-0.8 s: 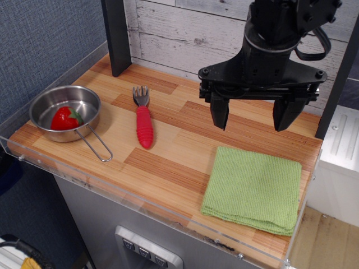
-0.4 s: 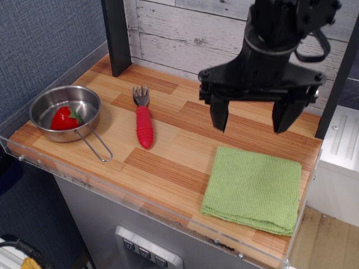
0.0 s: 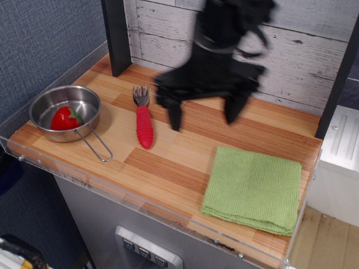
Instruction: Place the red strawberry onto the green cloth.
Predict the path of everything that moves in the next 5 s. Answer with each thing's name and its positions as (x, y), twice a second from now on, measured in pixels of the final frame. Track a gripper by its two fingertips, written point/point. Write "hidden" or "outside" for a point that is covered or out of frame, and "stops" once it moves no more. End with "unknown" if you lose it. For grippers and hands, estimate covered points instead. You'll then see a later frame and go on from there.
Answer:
red strawberry: (66, 120) (66, 120) (66, 120) (66, 120) (66, 120) (66, 120) (66, 122) (65, 124) (64, 125) (61, 106) (86, 67)
small steel pan: (66, 114) (66, 114) (66, 114) (66, 114) (66, 114) (66, 115) (63, 117) (61, 121) stops
black robot gripper: (176, 130)/(229, 123) (128, 118)/(172, 104) (80, 107)/(114, 84) (50, 105)/(80, 80) (41, 114)/(70, 90) (47, 128)/(75, 105) (52, 134)/(78, 112) (54, 137)/(77, 117) (52, 138)/(75, 118) (47, 118)/(71, 99) (70, 78)/(97, 59)

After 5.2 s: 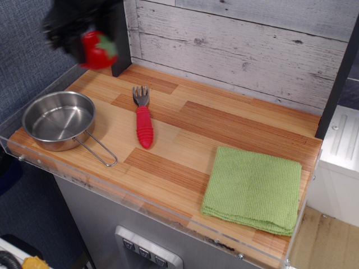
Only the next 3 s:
red strawberry: (99, 50) (175, 56) (216, 103) (251, 146) (256, 170) (255, 182) (250, 180)
black robot gripper: (82, 62)/(111, 43) (158, 68)/(189, 49) (199, 111)/(231, 96) (232, 151)/(267, 140) (237, 174)/(273, 166) (234, 186)/(274, 178) (223, 185)/(269, 174)

